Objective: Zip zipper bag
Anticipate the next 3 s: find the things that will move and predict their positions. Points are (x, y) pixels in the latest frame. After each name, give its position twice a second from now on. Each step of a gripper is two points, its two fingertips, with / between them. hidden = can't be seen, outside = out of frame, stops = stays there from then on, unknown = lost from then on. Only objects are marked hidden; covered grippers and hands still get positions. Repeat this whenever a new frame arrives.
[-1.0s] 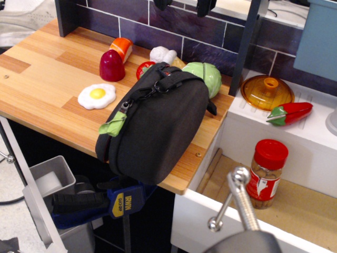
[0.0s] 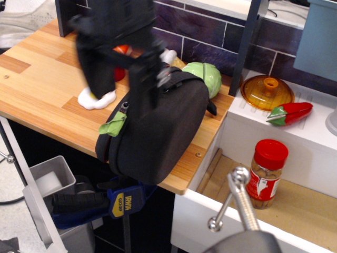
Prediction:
black zipper bag with green pull tab: (155, 122) (155, 122) (155, 122) (155, 122) (155, 123) (149, 127) (148, 125)
black robot gripper: (98, 99)/(137, 120) (75, 125)/(109, 153) (85, 118)/(121, 143) (96, 130)/(121, 149) (101, 133)/(111, 141) (82, 168)/(90, 174) (75, 200)/(83, 204)

